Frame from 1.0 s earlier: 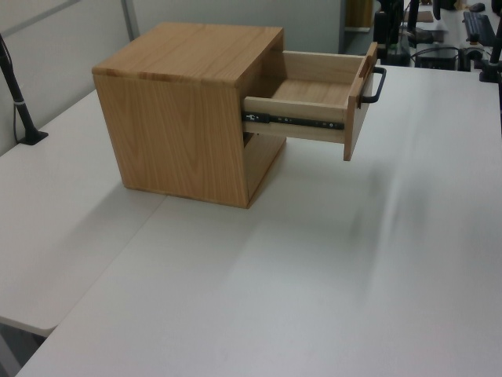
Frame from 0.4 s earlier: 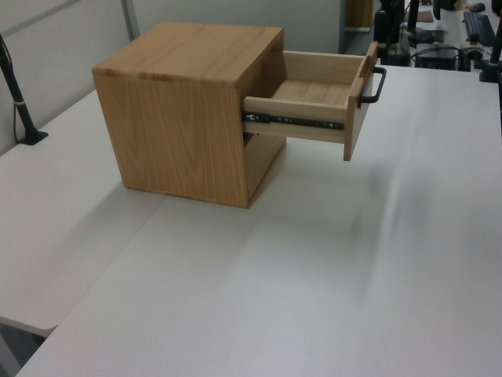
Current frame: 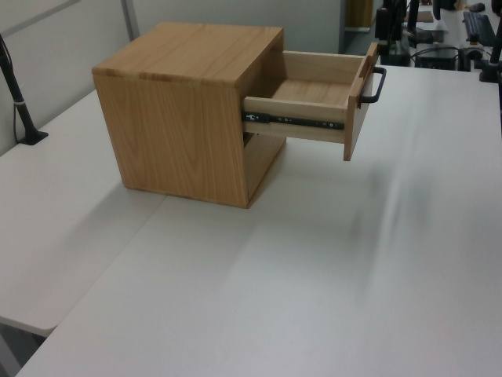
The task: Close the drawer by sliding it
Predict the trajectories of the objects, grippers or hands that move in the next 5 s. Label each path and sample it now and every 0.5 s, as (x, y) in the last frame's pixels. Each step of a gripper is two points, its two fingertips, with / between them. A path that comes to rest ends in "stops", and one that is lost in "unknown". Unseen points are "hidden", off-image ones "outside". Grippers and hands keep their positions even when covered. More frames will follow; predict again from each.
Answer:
gripper: (396, 41)/(385, 55) (398, 38)/(386, 52) (398, 38)/(385, 52) (399, 37)/(386, 51) (400, 37)/(387, 50) (400, 37)/(387, 50) (400, 37)/(387, 50) (402, 36)/(389, 49) (401, 39)/(393, 49) (414, 49)/(413, 51) (415, 72)/(415, 73)

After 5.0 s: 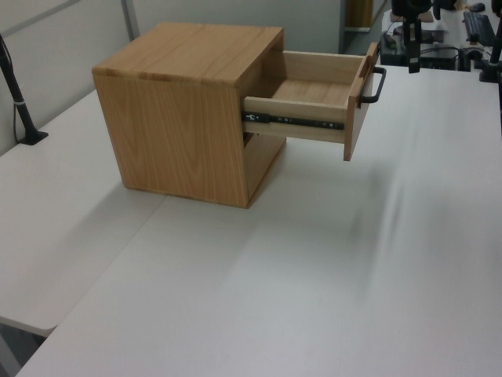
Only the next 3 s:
wooden drawer with black handle: (314, 99) (309, 98) (281, 96) (243, 92) (219, 90) (214, 90) (213, 90)
gripper: (415, 73)/(415, 73) (389, 97)/(389, 97) (351, 95)/(351, 95) (306, 100)/(306, 100) (282, 101)/(282, 101) (273, 106)/(273, 106) (316, 91)/(314, 92)

